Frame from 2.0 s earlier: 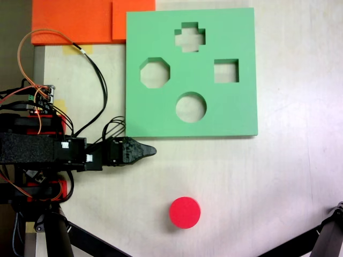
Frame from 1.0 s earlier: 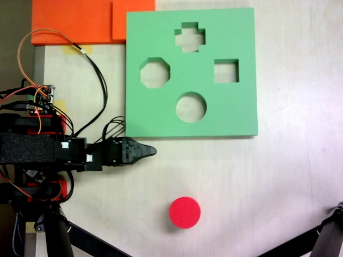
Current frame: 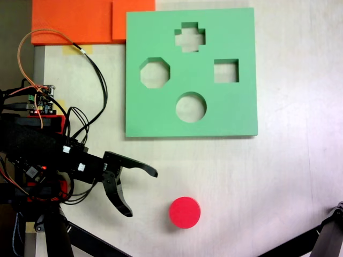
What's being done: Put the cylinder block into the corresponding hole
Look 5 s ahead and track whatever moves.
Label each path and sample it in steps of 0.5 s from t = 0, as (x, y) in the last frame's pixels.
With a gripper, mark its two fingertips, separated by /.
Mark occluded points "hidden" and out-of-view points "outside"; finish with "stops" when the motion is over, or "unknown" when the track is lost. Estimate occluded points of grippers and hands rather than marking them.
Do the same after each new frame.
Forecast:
red cylinder block: (185, 213) (185, 213) (185, 213) (191, 214) (197, 215) (198, 218) (200, 221) (204, 225) (207, 228) (210, 228) (209, 225)
black robot gripper: (156, 176)/(131, 216) (163, 182)/(125, 224) (188, 195)/(150, 236) (192, 195)/(167, 228) (196, 196)/(181, 224) (203, 201)/(178, 235) (209, 206)/(181, 242) (214, 210)/(187, 245) (220, 214)/(194, 248) (223, 215)/(201, 248) (224, 214)/(205, 246)

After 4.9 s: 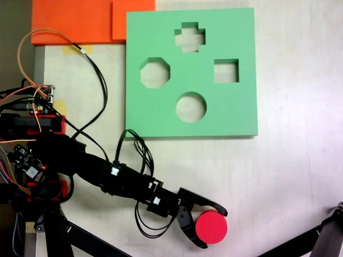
red cylinder block: (211, 226) (200, 220) (195, 192) (189, 133) (187, 105) (190, 104) (193, 99) (192, 101) (190, 104) stops
black robot gripper: (226, 215)/(207, 247) (215, 208)/(196, 240) (207, 177)/(193, 214) (195, 114)/(196, 154) (188, 86)/(198, 125) (189, 86)/(201, 123) (192, 81)/(204, 117) (181, 85)/(191, 126) (169, 100)/(177, 138) (166, 134)/(170, 147) (159, 148)/(161, 154)

